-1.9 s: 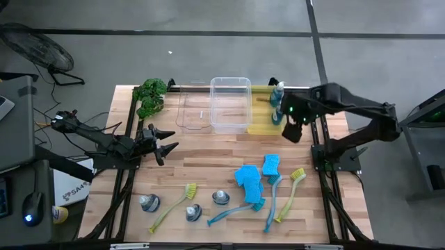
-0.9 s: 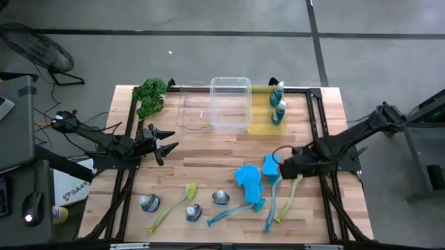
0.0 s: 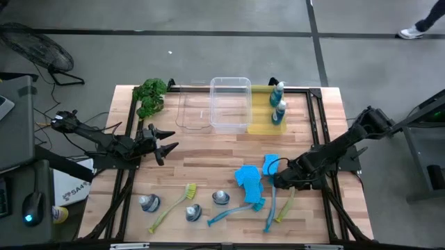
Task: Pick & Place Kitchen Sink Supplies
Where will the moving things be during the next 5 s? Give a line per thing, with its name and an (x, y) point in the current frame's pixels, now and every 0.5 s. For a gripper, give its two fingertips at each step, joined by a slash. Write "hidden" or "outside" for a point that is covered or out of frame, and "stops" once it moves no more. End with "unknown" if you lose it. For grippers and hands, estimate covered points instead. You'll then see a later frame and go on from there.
green dish brush: (292, 193) (291, 194) (289, 195) (287, 191) (279, 178) (265, 156) (250, 123) (236, 93) (233, 88) (231, 97) (229, 105)
robot's right gripper: (288, 190)/(298, 190) (284, 194)/(292, 194) (287, 194)/(289, 194) (287, 192)/(289, 192) (276, 179)/(278, 179) (261, 159)/(262, 158) (248, 124)/(249, 122) (232, 93)/(234, 92) (231, 88)/(233, 86) (234, 96)/(237, 95) (235, 99)/(235, 99)

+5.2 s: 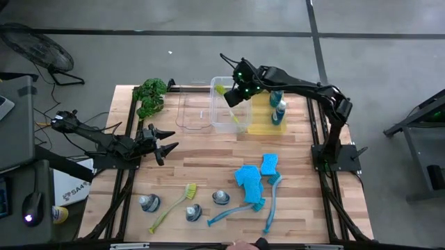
blue sponge: (269, 165) (269, 165) (269, 165) (269, 165) (269, 165) (269, 165) (268, 164) (269, 163) (268, 163) (264, 159) (261, 149)
robot's right gripper: (233, 99)/(234, 98) (242, 108)/(248, 103) (262, 135)/(268, 129) (278, 157)/(284, 153) (274, 167)/(281, 166) (269, 167)/(277, 167) (267, 168)/(274, 167) (269, 167)/(272, 167) (270, 169)/(271, 169) (266, 163)/(266, 163) (262, 153)/(262, 153)

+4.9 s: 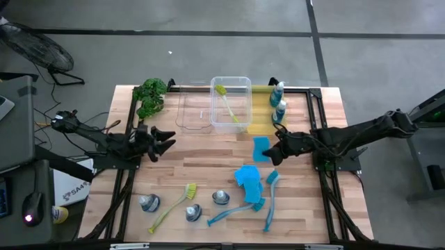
blue sponge: (261, 149) (259, 146) (249, 138) (240, 130) (234, 124) (234, 125) (234, 127) (235, 127) (233, 125) (218, 111) (197, 99)
robot's left gripper: (175, 134)/(175, 141) (175, 134)/(174, 139) (180, 128)/(180, 135) (206, 117)/(206, 126) (224, 116)/(224, 124) (233, 115)/(234, 124) (234, 117)/(234, 121) (234, 120)/(234, 120) (234, 119)/(234, 119) (214, 99)/(214, 99) (193, 91)/(193, 91)
robot's right gripper: (262, 154)/(262, 154) (260, 150)/(260, 150) (253, 139)/(253, 138) (237, 134)/(237, 134) (236, 128)/(236, 127) (236, 129)/(236, 128) (237, 130)/(237, 130) (237, 130)/(237, 130) (237, 133)/(239, 127) (245, 130)/(248, 122) (246, 127)/(249, 119)

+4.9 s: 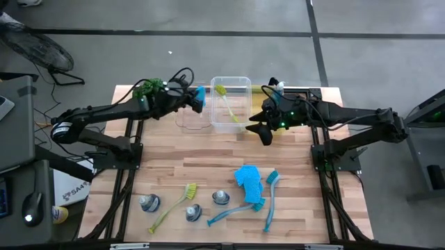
blue sponge: (199, 97) (192, 105) (186, 109) stops
robot's left gripper: (196, 91)/(197, 91) (188, 97)/(189, 97) (182, 101)/(183, 101) (182, 103)/(183, 103) (182, 104)/(183, 104) (181, 105)/(184, 105) (182, 103)/(186, 103) (182, 92)/(186, 92) (195, 100)/(198, 101) (199, 107)/(201, 109) (199, 107)/(201, 109)
robot's right gripper: (246, 127)/(249, 120) (246, 127)/(249, 119) (246, 127)/(249, 119) (246, 125)/(249, 118) (246, 125)/(249, 118) (246, 125)/(249, 118) (247, 127)/(250, 120) (251, 145)/(255, 138) (260, 171)/(262, 162) (259, 179)/(259, 171) (257, 183)/(257, 173)

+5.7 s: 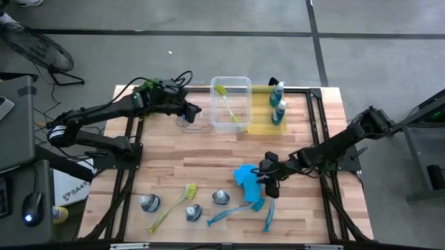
blue sponge: (251, 179) (250, 177) (248, 175) (247, 162) (245, 130) (238, 113) (230, 116) (228, 116) (226, 116) (227, 117) (224, 114)
robot's left gripper: (198, 107)/(201, 109) (198, 107)/(201, 109) (198, 108)/(201, 110) (205, 111)/(206, 114) (213, 112)/(214, 114) (217, 113)/(219, 116) (219, 118)/(220, 123) (218, 118)/(221, 126) (218, 118)/(221, 124) (220, 123)/(220, 123) (219, 122)/(219, 122)
robot's right gripper: (256, 182)/(256, 178) (257, 183)/(257, 183) (256, 178)/(256, 178) (257, 155)/(257, 155) (256, 122)/(257, 122) (251, 110)/(251, 109) (241, 112)/(241, 112) (239, 110)/(239, 110) (238, 110)/(238, 110) (238, 112)/(238, 112) (237, 115)/(239, 111)

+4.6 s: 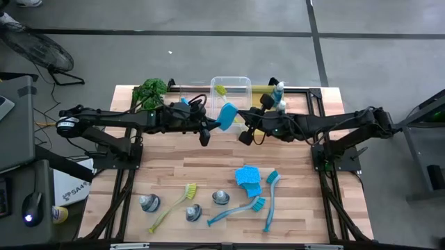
blue sponge: (227, 117) (222, 112) (204, 99) (192, 95) (190, 99) (189, 103) (188, 106) (188, 107) (188, 110) (189, 112) (189, 114)
robot's left gripper: (220, 123)/(220, 123) (218, 120)/(218, 120) (195, 106)/(196, 106) (189, 101)/(189, 101) (189, 105)/(189, 105) (188, 109)/(188, 109) (187, 111)/(187, 111) (187, 112)/(189, 112) (187, 112)/(195, 112) (189, 111)/(198, 110) (186, 102)/(195, 102)
robot's right gripper: (237, 112)/(237, 112) (239, 115)/(243, 109) (252, 121)/(258, 113) (253, 124)/(259, 116) (255, 134)/(261, 127) (256, 145)/(261, 137) (255, 148)/(260, 139) (256, 150)/(260, 141) (256, 150)/(261, 142) stops

